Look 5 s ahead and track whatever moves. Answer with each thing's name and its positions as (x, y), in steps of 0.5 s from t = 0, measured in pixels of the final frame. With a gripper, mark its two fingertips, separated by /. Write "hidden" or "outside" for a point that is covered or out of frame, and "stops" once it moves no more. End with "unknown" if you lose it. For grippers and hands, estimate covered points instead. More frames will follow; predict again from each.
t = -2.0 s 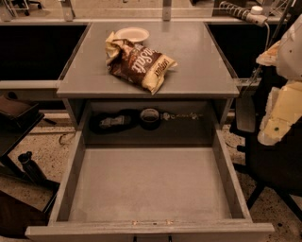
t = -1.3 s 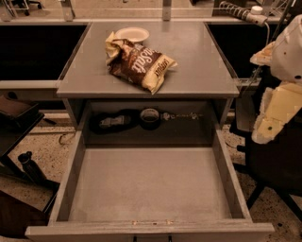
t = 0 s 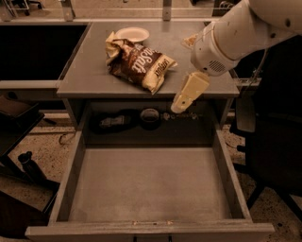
robot gripper: (176, 110)/(183, 43) (173, 108)/(183, 42) (161, 103)/(179, 46) (150, 98)/(172, 50) (149, 95)/(169, 52) (142, 94)/(160, 52) (135, 93)/(151, 53) (133, 92)/(146, 51) (133, 91)/(145, 54) (137, 88)/(146, 57) (149, 79)/(154, 61)

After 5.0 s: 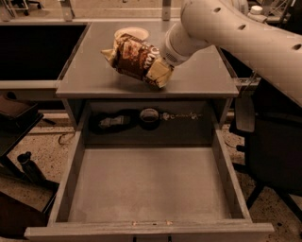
brown chip bag: (139, 60) (149, 69) (159, 77) (169, 90) (178, 112) (180, 132) (166, 152) (158, 154) (152, 157) (148, 160) (145, 161)
robot gripper: (149, 79)/(154, 61) (161, 86)/(166, 65) (173, 93)/(178, 68) (184, 105)/(189, 79) (194, 126)/(199, 102) (196, 147)/(200, 124) (180, 167)/(185, 146) (173, 171)/(178, 148) (167, 173)/(172, 151) (162, 175)/(167, 154) (160, 176)/(165, 156)

